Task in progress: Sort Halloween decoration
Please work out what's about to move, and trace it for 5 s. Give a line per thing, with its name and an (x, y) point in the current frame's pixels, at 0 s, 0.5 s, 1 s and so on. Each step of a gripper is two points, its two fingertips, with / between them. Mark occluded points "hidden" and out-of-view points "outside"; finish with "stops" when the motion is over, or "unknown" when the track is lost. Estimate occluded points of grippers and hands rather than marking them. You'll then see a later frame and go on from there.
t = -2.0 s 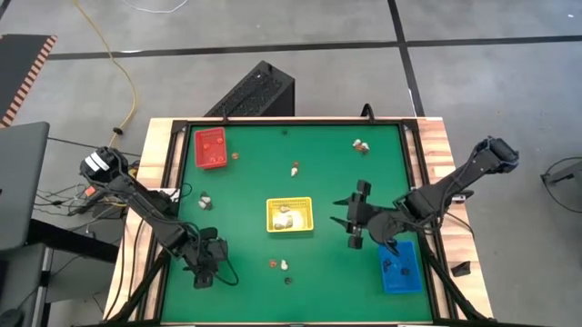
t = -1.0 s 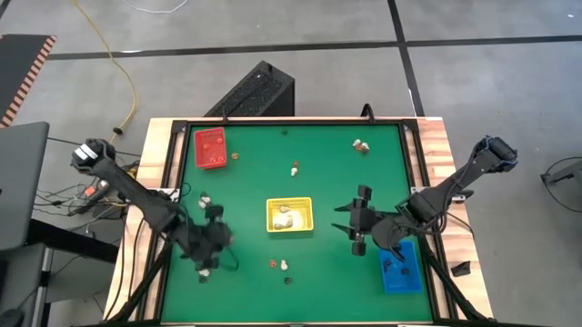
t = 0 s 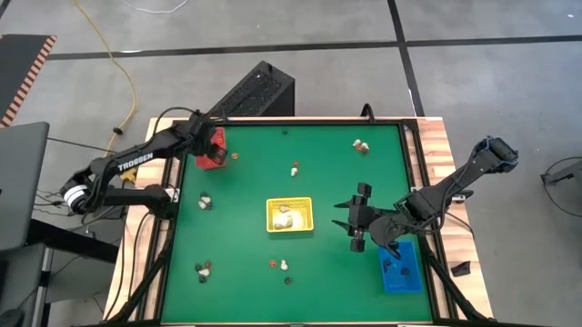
white ghost figurine: (206, 200) hidden hidden hidden hidden hidden hidden hidden (280, 211) (293, 219) (297, 221)
robot's left gripper: (210, 145)/(218, 149) (214, 191)/(219, 198) (202, 194)/(209, 200) (204, 198)/(211, 203) (205, 199)/(213, 204) (207, 200)/(215, 205) (211, 201)/(213, 203) (249, 202)/(250, 204) (276, 211)/(276, 214) (280, 208)/(282, 217) (233, 237)/(232, 247)

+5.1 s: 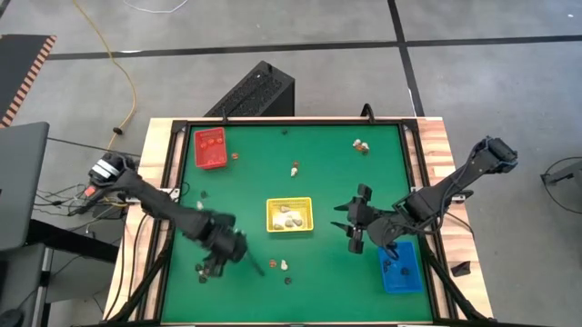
small black figurine: (198, 267) hidden hidden hidden hidden hidden (341, 272) (359, 266) (388, 257) (392, 262) (397, 268)
robot's left gripper: (228, 248)/(226, 259) (206, 268)/(201, 279) (200, 263)/(196, 274) (202, 265)/(198, 275) (199, 267)/(197, 271) (228, 261)/(226, 266) (319, 271)/(316, 276) (375, 264)/(373, 269) (392, 255)/(391, 260) (393, 249)/(391, 260) (367, 238)/(363, 250)
robot's right gripper: (331, 223)/(334, 209) (329, 224)/(332, 211) (330, 224)/(332, 211) (330, 224)/(332, 211) (330, 224)/(333, 211) (339, 233)/(341, 219) (337, 219)/(341, 205) (360, 207)/(368, 193) (364, 207)/(372, 193) (362, 204)/(371, 190) (359, 209)/(367, 194)

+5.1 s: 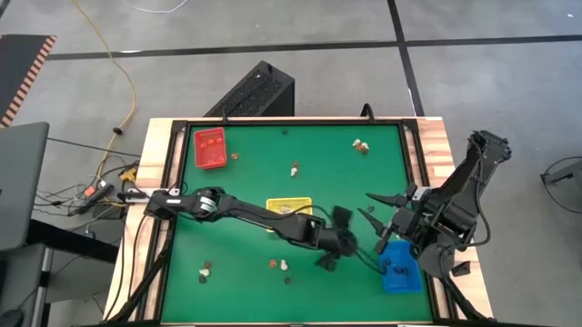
white ghost figurine: (356, 143) hidden hidden hidden hidden hidden (355, 142) (355, 142) hidden hidden (291, 203)
robot's left gripper: (349, 229)/(346, 241) (274, 192)/(272, 204) (257, 186)/(260, 199) (235, 167)/(240, 179) (235, 172)/(238, 185) stops
robot's right gripper: (359, 209)/(367, 194) (350, 196)/(358, 183) (358, 160)/(369, 154) (362, 142)/(372, 138) (355, 145)/(365, 143) (351, 140)/(361, 138) (348, 137)/(358, 136) (349, 139)/(356, 138) (348, 142)/(353, 141) (307, 165)/(310, 163) (293, 209)/(295, 204)

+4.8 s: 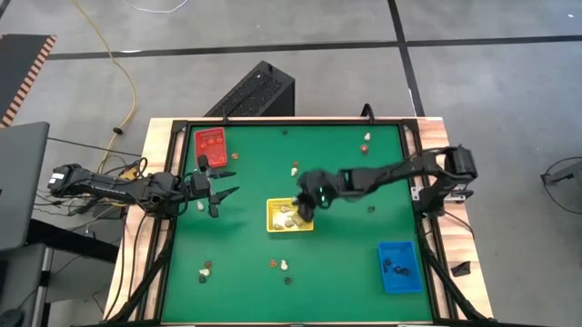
white ghost figurine: (295, 200) (285, 209) stops
robot's right gripper: (293, 202)/(295, 198) (293, 212)/(297, 204) (314, 183)/(320, 177) (355, 171)/(364, 167) (370, 206)/(379, 200) (370, 213)/(378, 208) (365, 210)/(374, 204) (378, 217)/(387, 211) (375, 218)/(383, 212) (375, 218)/(380, 213) (373, 214)/(377, 211)

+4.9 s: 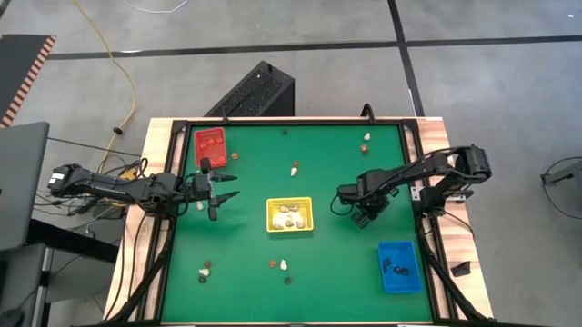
robot's left gripper: (237, 178)/(239, 191) (238, 179)/(239, 192) (238, 179)/(239, 191) (237, 178)/(239, 191) (242, 207)/(239, 219) (213, 205)/(217, 215) (211, 202)/(215, 212) (209, 208)/(213, 217) (212, 205)/(214, 210) stops
robot's right gripper: (374, 215)/(378, 212) (375, 235)/(380, 231) (402, 263)/(407, 259) (398, 263)/(406, 255) (338, 245)/(339, 234) (322, 214)/(322, 204) (331, 208)/(330, 199) (332, 215)/(331, 205) stops

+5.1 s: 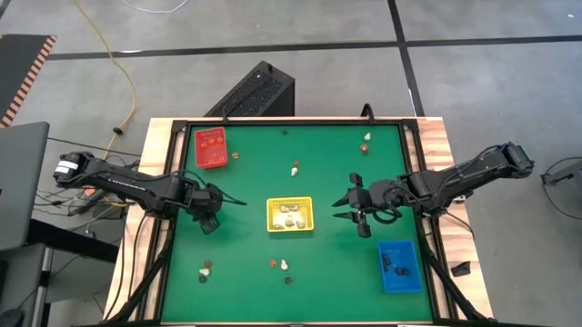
small black figurine: hidden hidden hidden hidden hidden (298, 258) (350, 257) (379, 256) (393, 253) stops
robot's left gripper: (210, 211)/(214, 217) (206, 212)/(211, 221) (209, 211)/(212, 221) (210, 214)/(211, 219) (231, 227)/(231, 230) (290, 252)/(289, 257) (371, 263)/(370, 268) (394, 257)/(393, 262) (393, 253)/(389, 265) (349, 248)/(344, 259) (307, 223)/(305, 231)
robot's right gripper: (333, 216)/(332, 206) (334, 218)/(333, 208) (334, 218)/(333, 209) (335, 218)/(333, 209) (335, 217)/(334, 207) (340, 212)/(339, 202) (355, 219)/(352, 209) (359, 219)/(357, 209) (359, 219)/(356, 208) (358, 217)/(356, 207) (354, 218)/(352, 208)

